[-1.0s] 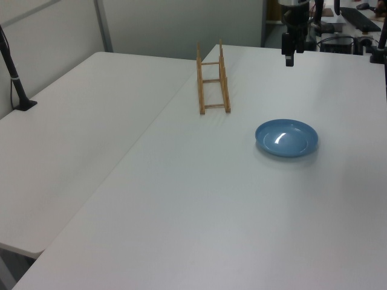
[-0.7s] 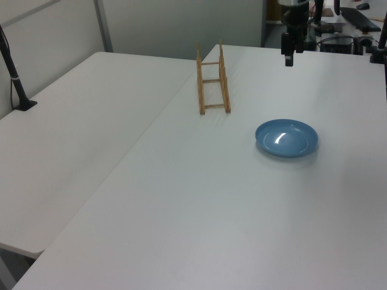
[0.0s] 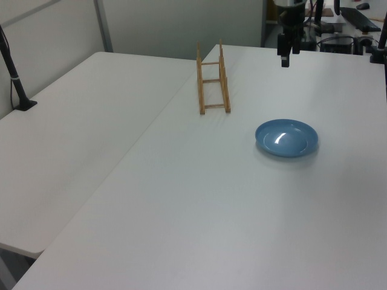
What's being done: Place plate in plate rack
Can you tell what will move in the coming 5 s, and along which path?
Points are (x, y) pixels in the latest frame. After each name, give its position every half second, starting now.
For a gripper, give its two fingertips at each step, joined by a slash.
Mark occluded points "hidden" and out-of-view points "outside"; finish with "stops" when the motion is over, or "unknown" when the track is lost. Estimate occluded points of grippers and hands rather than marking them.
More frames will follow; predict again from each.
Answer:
blue plate: (287, 138) (287, 138) (287, 138) (287, 138) (285, 140) (273, 131) (248, 101) (216, 52) (215, 21) (226, 16) (227, 21)
gripper: (295, 54)/(286, 66) (284, 72)/(276, 84) (282, 96)/(282, 106) (278, 117)/(281, 126) (276, 126)/(277, 130) (274, 123)/(275, 125) (250, 81)/(250, 81) (229, 35)/(229, 36) (235, 5)/(234, 5) (249, 2)/(248, 3) (248, 10)/(247, 10)

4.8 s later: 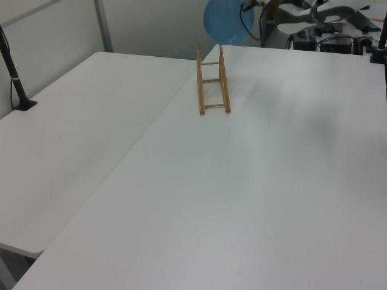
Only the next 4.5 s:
blue plate: (229, 19) (222, 24) (217, 30) (216, 37) (213, 40) (210, 43) stops
gripper: (251, 6)/(250, 6) (243, 12)/(242, 13) (238, 17)/(237, 18) (236, 24)/(235, 25) (236, 25)/(231, 29) (236, 25)/(229, 30) (224, 17)/(209, 20) (231, 42)/(209, 45) (274, 55)/(263, 67) (295, 48)/(287, 59)

